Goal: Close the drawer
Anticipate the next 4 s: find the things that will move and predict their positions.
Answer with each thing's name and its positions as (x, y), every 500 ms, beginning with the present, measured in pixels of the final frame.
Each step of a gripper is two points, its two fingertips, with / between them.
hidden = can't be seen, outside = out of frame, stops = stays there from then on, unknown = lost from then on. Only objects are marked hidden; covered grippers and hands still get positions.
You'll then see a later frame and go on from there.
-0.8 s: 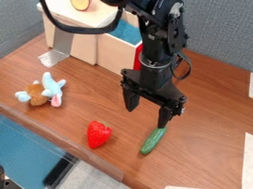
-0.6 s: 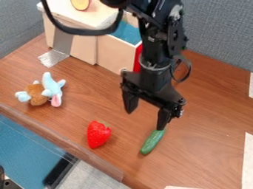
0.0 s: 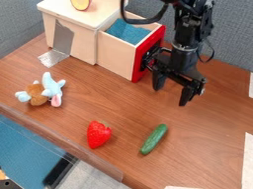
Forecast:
wooden drawer with red front: (127, 45) (127, 45) (127, 45) (127, 45) (124, 43) (115, 39) (106, 35) (94, 30) (89, 28)
black robot gripper: (156, 90)/(182, 105) (159, 72)/(181, 88) (161, 63)/(179, 77) (162, 69)/(174, 77) (163, 71)/(170, 75) (154, 67)/(160, 69) (145, 62)/(151, 65) (132, 57)/(138, 60) (118, 56)/(130, 62)

